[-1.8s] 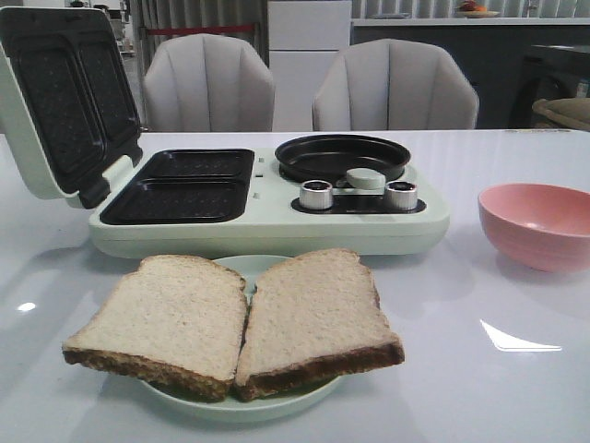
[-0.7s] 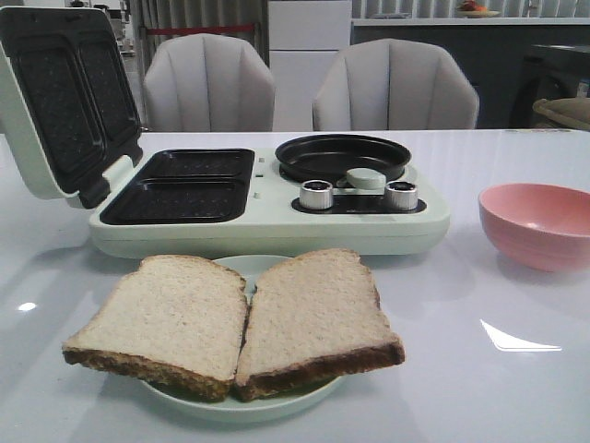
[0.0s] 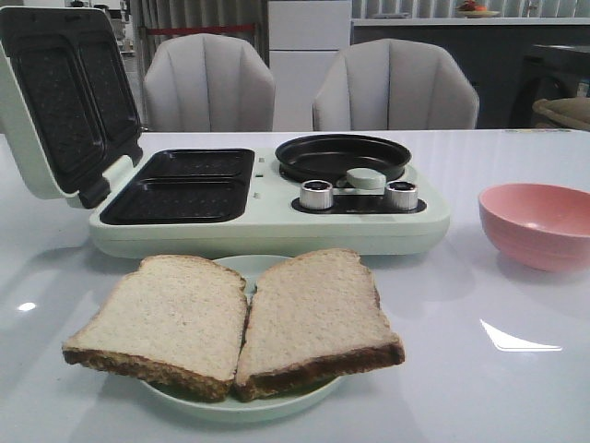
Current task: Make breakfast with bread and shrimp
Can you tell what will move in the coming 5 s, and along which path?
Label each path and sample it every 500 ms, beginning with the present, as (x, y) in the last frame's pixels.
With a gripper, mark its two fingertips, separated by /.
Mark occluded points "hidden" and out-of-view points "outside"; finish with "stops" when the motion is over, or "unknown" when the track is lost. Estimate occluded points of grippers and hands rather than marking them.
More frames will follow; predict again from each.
bread slice: (161, 325) (161, 325) (161, 325) (161, 325) (161, 325) (161, 325) (161, 325) (161, 325) (171, 317) (185, 299) (166, 170)
bread slice: (317, 323) (317, 323) (317, 323) (317, 323) (317, 323) (317, 323) (317, 323) (317, 323) (320, 322) (326, 320) (329, 320)
robot's left gripper: outside outside outside outside outside outside (55, 264)/(31, 371) (108, 306)/(73, 408) (140, 286)/(110, 373) (124, 310)/(116, 334) (92, 139)/(91, 161)

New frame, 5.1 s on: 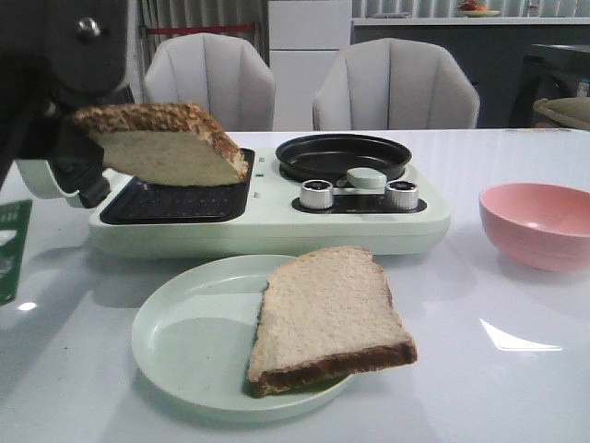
bread slice: (164, 144) (172, 70) (183, 60) (187, 103) (191, 139) (196, 149) (201, 160) (202, 166) stops
robot's left gripper: (85, 119)/(85, 141) (109, 37)/(112, 55) (132, 38)/(136, 52) (155, 89)/(158, 101) (159, 141)/(161, 152) (163, 133)/(171, 163) (163, 127)/(182, 167) (141, 92)/(170, 130) outside outside outside

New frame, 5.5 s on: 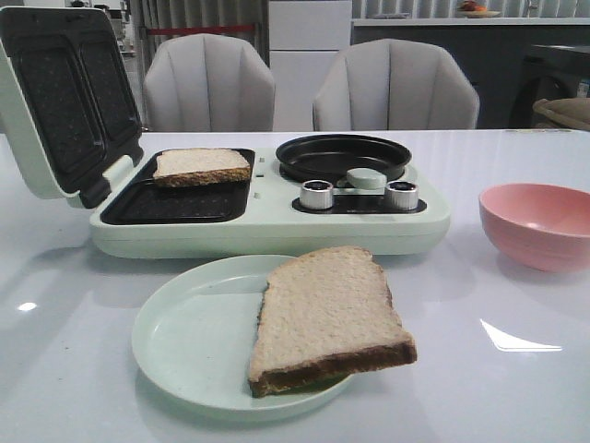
bread slice: (329, 320) (329, 320) (329, 320) (329, 320) (329, 320) (329, 320) (329, 320) (329, 320) (329, 320) (322, 316) (283, 151)
pale green plate: (254, 337) (254, 337) (254, 337) (254, 337) (254, 337) (254, 337) (254, 337) (254, 337) (254, 337) (241, 339) (241, 339)
robot's right gripper: outside outside outside outside outside (519, 116)/(583, 152) (402, 216)/(450, 252) (367, 253)/(407, 292) (327, 263)/(366, 300) (333, 261)/(354, 280) (300, 97)/(317, 118)

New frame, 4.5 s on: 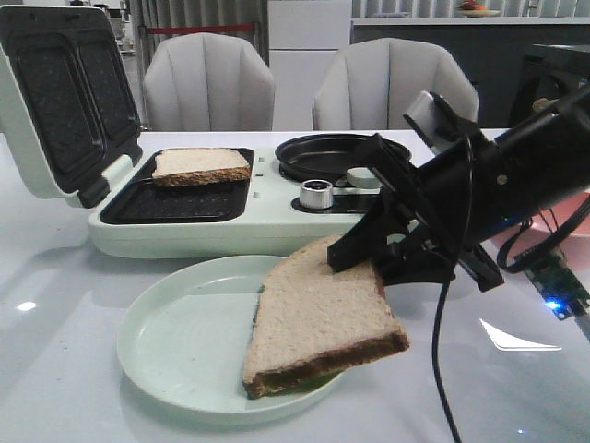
bread slice: (322, 317) (283, 152) (177, 125) (179, 146) (181, 168) (182, 181) stops
robot's right gripper: (333, 261)/(354, 280) (300, 97)/(317, 118) (194, 73)/(212, 93) (180, 113)/(213, 144) (201, 118)/(246, 136) (289, 44)/(338, 43) outside outside outside stops

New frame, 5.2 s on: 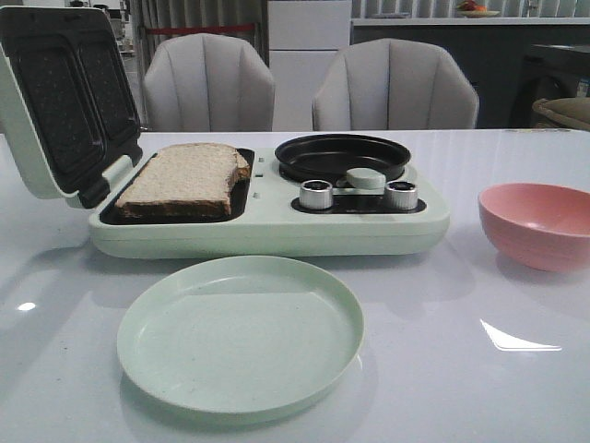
sandwich maker lid: (65, 102) (65, 102) (65, 101) (66, 101) (67, 101) (108, 116) (174, 151) (177, 159) stops
robot's left gripper: outside outside outside outside outside/(3, 25) (62, 18)/outside (206, 133)/(213, 126) (213, 143)/(220, 135) (128, 26)/(137, 22) outside outside

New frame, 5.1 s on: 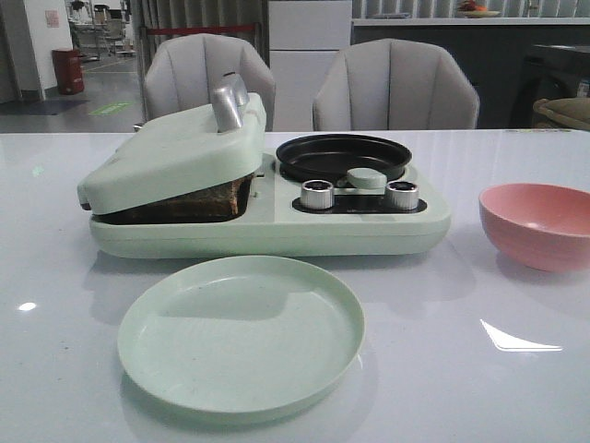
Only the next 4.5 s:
pink bowl: (543, 226) (543, 226) (543, 226) (543, 226) (543, 226) (543, 226) (543, 226) (543, 226) (542, 203) (528, 148)
robot's right gripper: outside outside outside outside outside outside outside (578, 213)/outside outside (572, 160)/outside

